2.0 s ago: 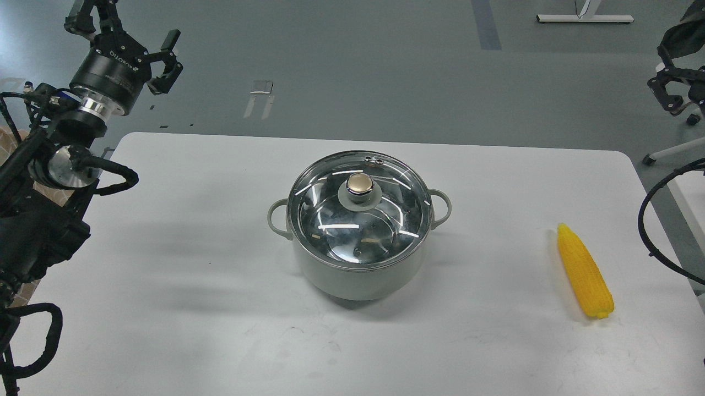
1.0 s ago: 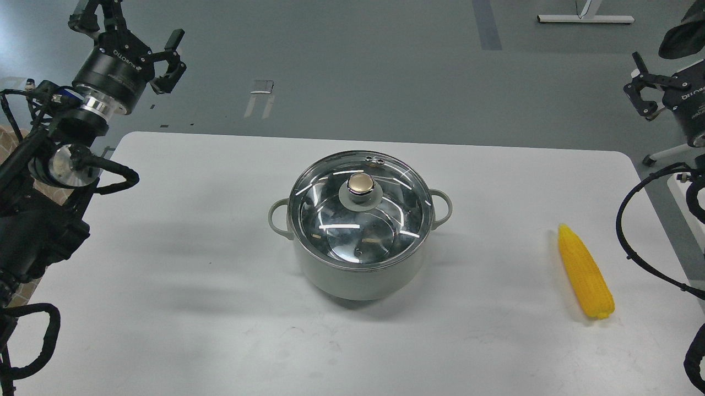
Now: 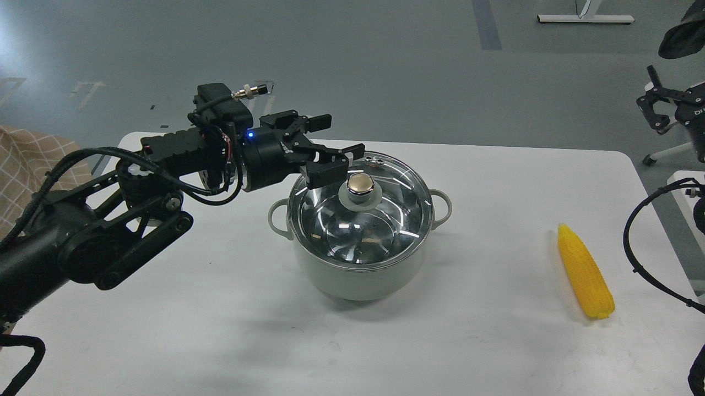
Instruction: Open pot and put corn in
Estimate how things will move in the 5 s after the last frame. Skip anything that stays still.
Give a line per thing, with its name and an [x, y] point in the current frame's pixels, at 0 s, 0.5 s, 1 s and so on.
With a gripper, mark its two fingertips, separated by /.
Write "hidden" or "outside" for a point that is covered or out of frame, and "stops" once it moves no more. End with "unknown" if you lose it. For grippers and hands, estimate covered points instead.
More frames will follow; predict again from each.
glass pot lid with brass knob: [359, 209] [359, 209] [359, 209] [359, 209] [332, 182] [206, 171] [136, 206] [127, 238] [132, 244] stops
robot's left gripper: [364, 146]/[335, 122] [383, 184]/[360, 157] [379, 191]/[359, 169] [374, 191]/[363, 178] [355, 143]/[342, 130] [210, 120]/[195, 110] [111, 187]/[94, 184] [129, 216]/[112, 214] [134, 207]/[97, 205] [76, 63]/[52, 82] outside
robot's right gripper: outside/[658, 63] outside/[664, 71] outside/[664, 71] outside/[663, 73] outside/[661, 76] outside/[658, 82] outside/[656, 85] outside/[654, 89] outside/[651, 90] outside/[694, 91] [660, 68]/[665, 110]

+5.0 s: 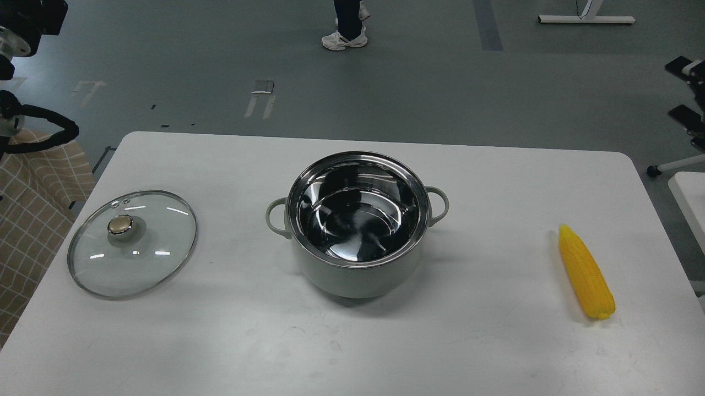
yellow corn cob: [585, 273] [585, 273] [585, 273] [585, 273] [585, 273] [589, 237] [461, 99] [380, 174] [365, 223] stops
robot's right gripper: [667, 65]/[669, 109] [559, 185]/[602, 191] [547, 242]/[590, 240] [576, 254]/[618, 253] [569, 266]/[596, 265] [582, 233]/[582, 233] [453, 96]/[453, 96] [355, 184]/[376, 177] [349, 195]/[386, 183] [379, 53]/[419, 65] outside

